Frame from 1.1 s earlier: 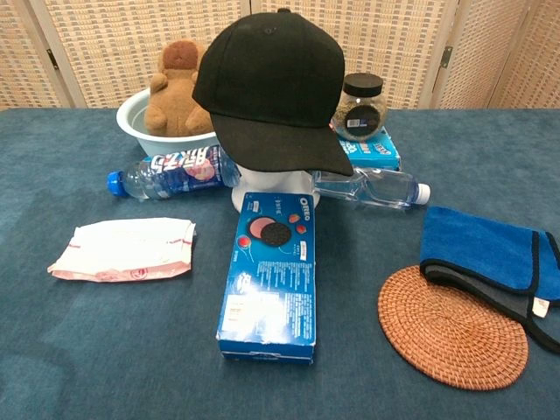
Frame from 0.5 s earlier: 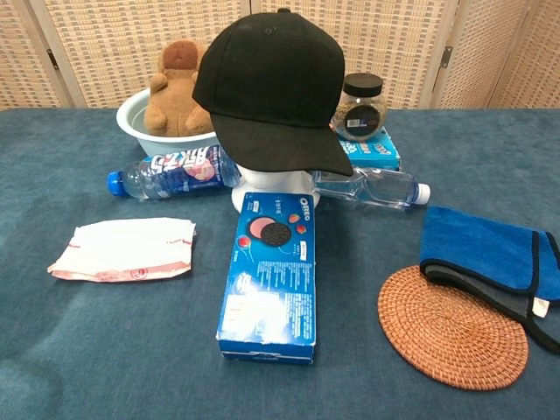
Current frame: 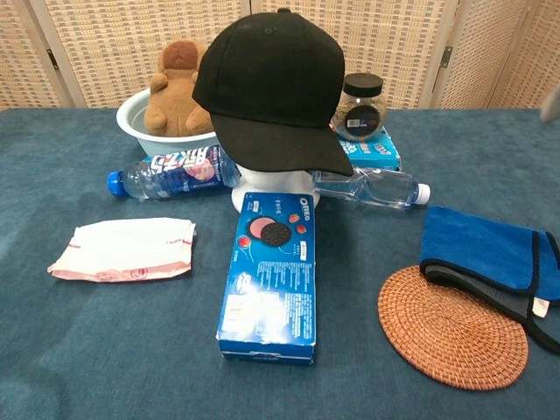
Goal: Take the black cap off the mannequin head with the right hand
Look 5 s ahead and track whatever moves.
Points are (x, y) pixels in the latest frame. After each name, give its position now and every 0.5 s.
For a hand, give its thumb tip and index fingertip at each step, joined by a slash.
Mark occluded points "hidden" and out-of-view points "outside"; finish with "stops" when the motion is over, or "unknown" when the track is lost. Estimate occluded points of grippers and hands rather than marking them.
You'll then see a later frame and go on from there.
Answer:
black baseball cap: (272, 92) (272, 92) (272, 92) (272, 92) (271, 91) (265, 88) (265, 82) (271, 77) (272, 70) (275, 40) (273, 10)
right robot hand: (558, 179)/(543, 117) (453, 182)/(422, 122) (391, 190)/(358, 134) (353, 188)/(321, 131) (335, 183)/(301, 126) (314, 181)/(281, 122) (310, 158)/(286, 115) (317, 129)/(308, 109) (325, 91)/(320, 78) (313, 20)/(311, 0) outside

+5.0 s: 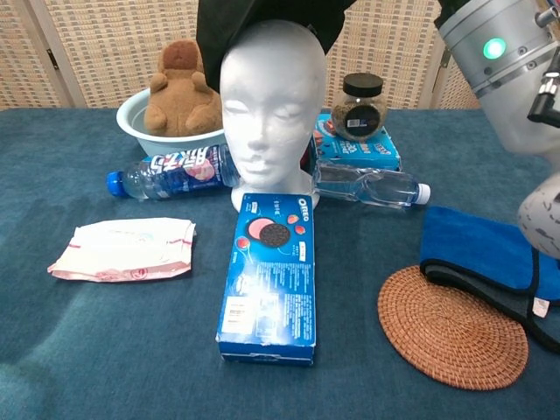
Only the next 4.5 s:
black baseball cap: (273, 10) (295, 2) (389, 8) (498, 45) (490, 94) (464, 129) (464, 142) (470, 154) (475, 170) (476, 170)
right robot hand: outside outside outside outside outside (503, 132)/(505, 121) (517, 176)/(508, 141) (540, 202)/(503, 113) (558, 214)/(523, 136) outside

